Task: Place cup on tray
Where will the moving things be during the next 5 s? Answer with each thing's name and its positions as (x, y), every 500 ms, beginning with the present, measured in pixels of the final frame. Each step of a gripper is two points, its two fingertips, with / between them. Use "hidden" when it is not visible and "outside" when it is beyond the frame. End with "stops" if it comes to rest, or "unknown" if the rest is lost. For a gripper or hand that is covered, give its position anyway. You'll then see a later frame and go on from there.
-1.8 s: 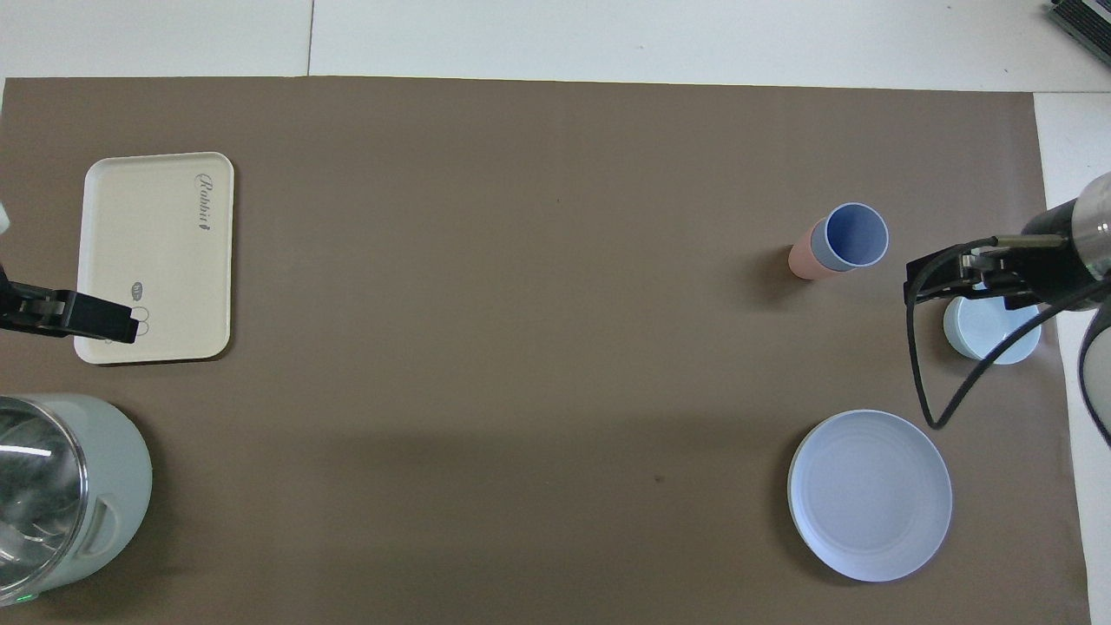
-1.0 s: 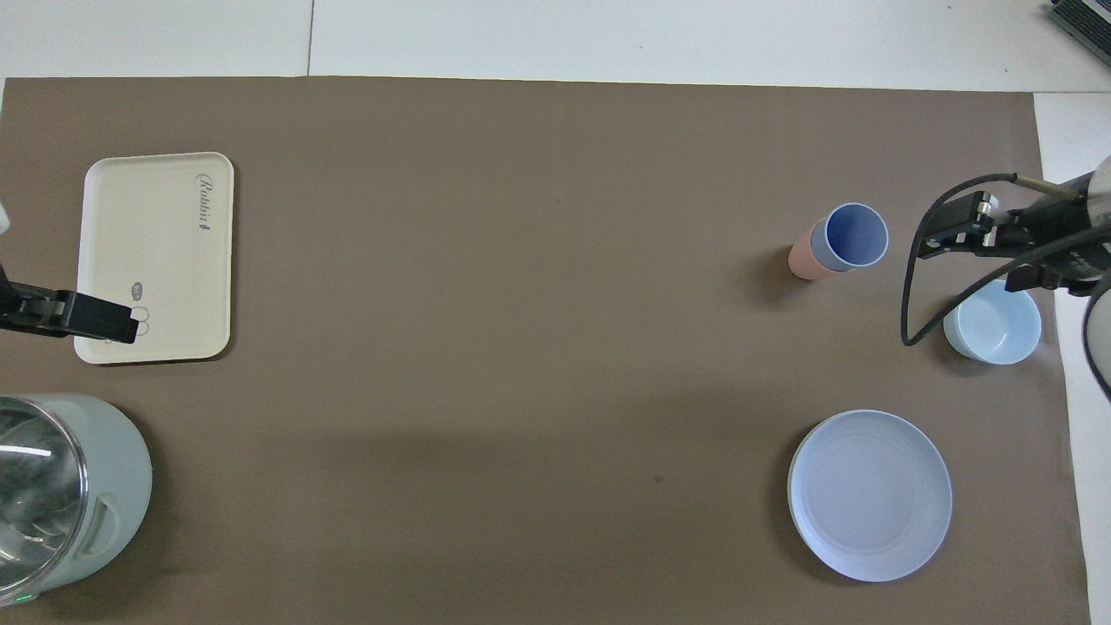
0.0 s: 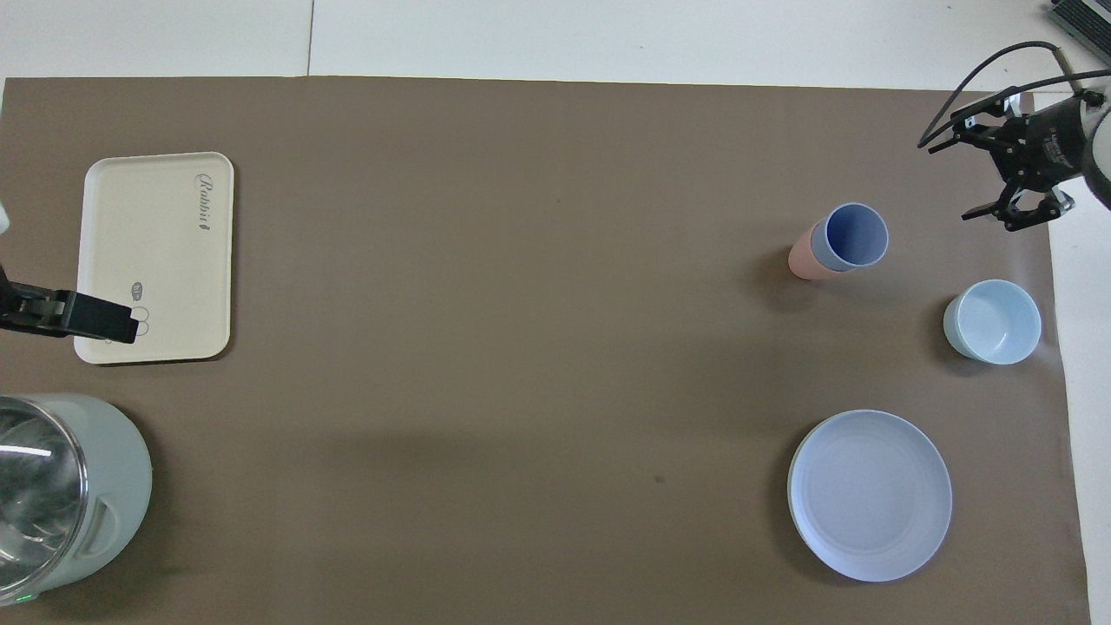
blue cup: (840, 241) (840, 241) (840, 241) (840, 241) (826, 241) (811, 241) (698, 254) (572, 276) (496, 295) (446, 298) (443, 305)
pink cup: (823, 250) (823, 250) (823, 250) (823, 250) (811, 251) (797, 252) (692, 260) (574, 279) (505, 297) (458, 300) (454, 305)
robot's right gripper: (963, 211)/(933, 150) (897, 232)/(881, 175) (850, 257)/(835, 200) (845, 272)/(829, 215) (832, 276)/(817, 220) (800, 278)/(787, 228) (690, 286)/(673, 232) (581, 319)/(560, 260) (507, 328)/(493, 265) (470, 339)/(463, 276) (470, 344)/(464, 280)

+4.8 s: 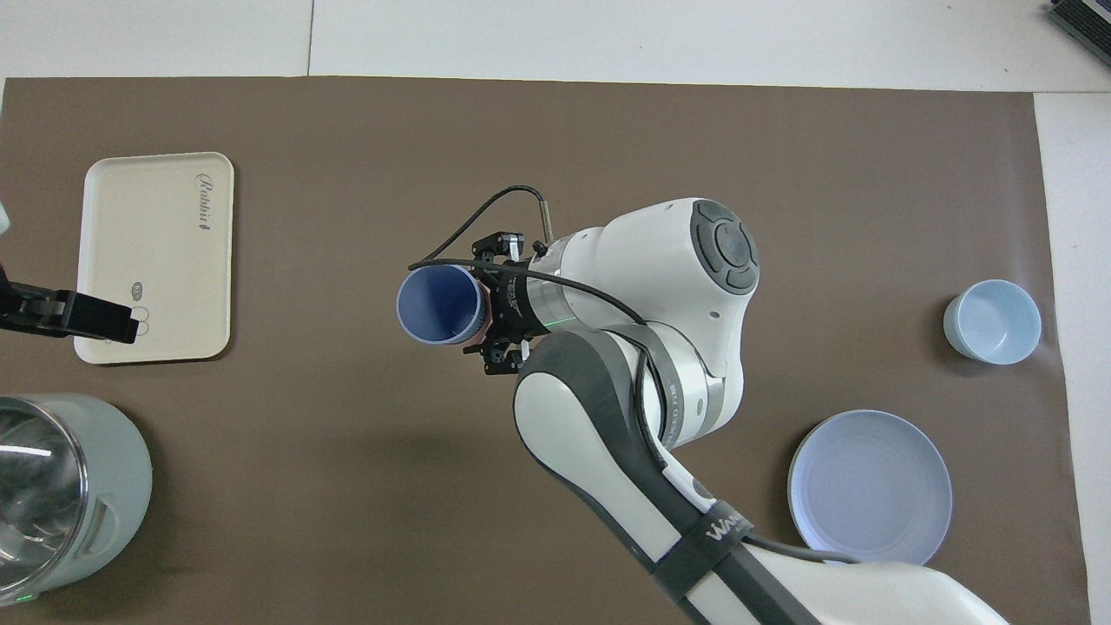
blue cup: (443, 306) (444, 304) (445, 303) (451, 298) (455, 295) (458, 293) (463, 290) (421, 287) (292, 269) (125, 231) (138, 248)
pink cup: (453, 306) (455, 304) (456, 303) (461, 300) (466, 296) (468, 295) (473, 292) (483, 287) (553, 267) (686, 238) (772, 248)
robot's left gripper: (125, 329)/(28, 320) (133, 329)/(36, 318) (251, 273)/(164, 294) (361, 243)/(295, 272) (417, 305)/(350, 324) (433, 293)/(377, 315) (451, 293)/(430, 304) (417, 294)/(414, 296) (210, 278)/(207, 280) (85, 235)/(82, 236) (101, 254)/(98, 255)
robot's right gripper: (469, 344)/(463, 281) (471, 343)/(464, 279) (471, 342)/(465, 279) (476, 338)/(471, 275) (479, 336)/(474, 273) (480, 335)/(474, 272) (483, 333)/(477, 270) (486, 330)/(481, 267) (543, 290)/(545, 228) (689, 272)/(695, 217) (800, 274)/(808, 221)

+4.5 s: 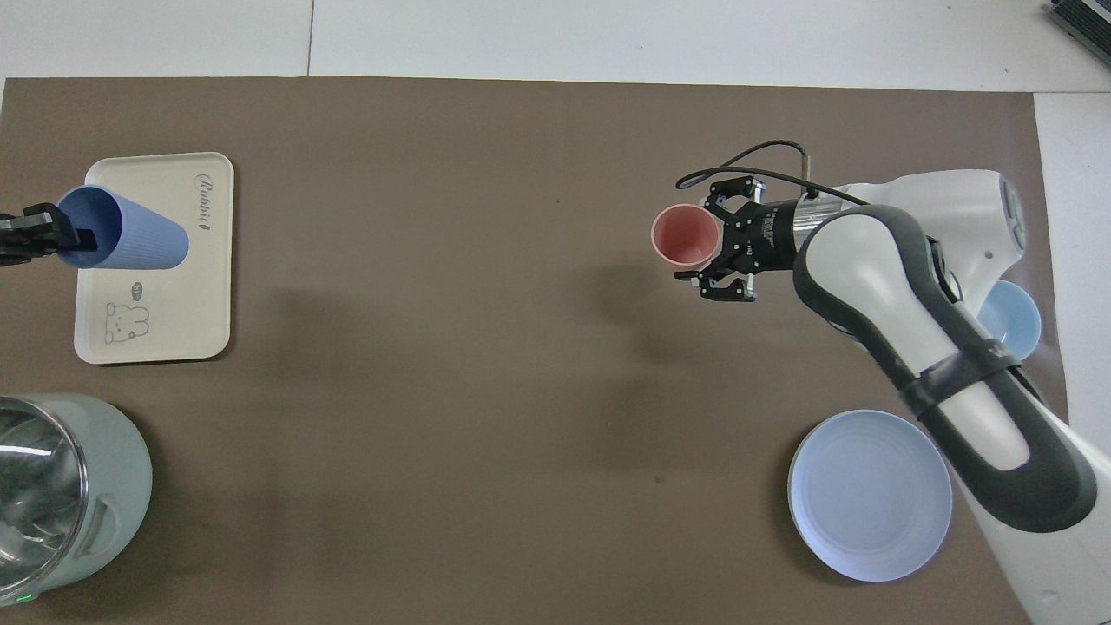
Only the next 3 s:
blue cup: (125, 231) (137, 247) (148, 260) stops
pink cup: (684, 238) (770, 247) (842, 252) (852, 238) stops
robot's left gripper: (85, 236)/(82, 237) (100, 253)/(97, 254) (118, 240)/(74, 248) (127, 235)/(48, 221) (165, 267)/(79, 251) (105, 285)/(7, 271) (107, 285)/(10, 273)
robot's right gripper: (684, 272)/(690, 217) (797, 273)/(806, 221) (824, 281)/(832, 230) (841, 272)/(858, 213) (897, 281)/(899, 219) (953, 310)/(902, 271) (926, 332)/(849, 320)

